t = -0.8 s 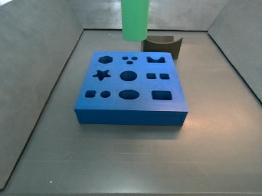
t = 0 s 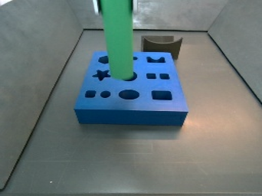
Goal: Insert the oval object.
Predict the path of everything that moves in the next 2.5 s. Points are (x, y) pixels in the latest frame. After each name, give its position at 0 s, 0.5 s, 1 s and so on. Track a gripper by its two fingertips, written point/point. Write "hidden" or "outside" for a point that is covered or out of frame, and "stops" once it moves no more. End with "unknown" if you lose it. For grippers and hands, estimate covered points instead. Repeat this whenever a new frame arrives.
green oval peg: (119, 33) (130, 52) (129, 60) (129, 68) (129, 76) (129, 83)
robot gripper: (98, 14)/(135, 14) (113, 39)/(145, 41) (113, 47)/(143, 50) (114, 56)/(143, 59) (115, 65)/(143, 68) (116, 72)/(142, 75)

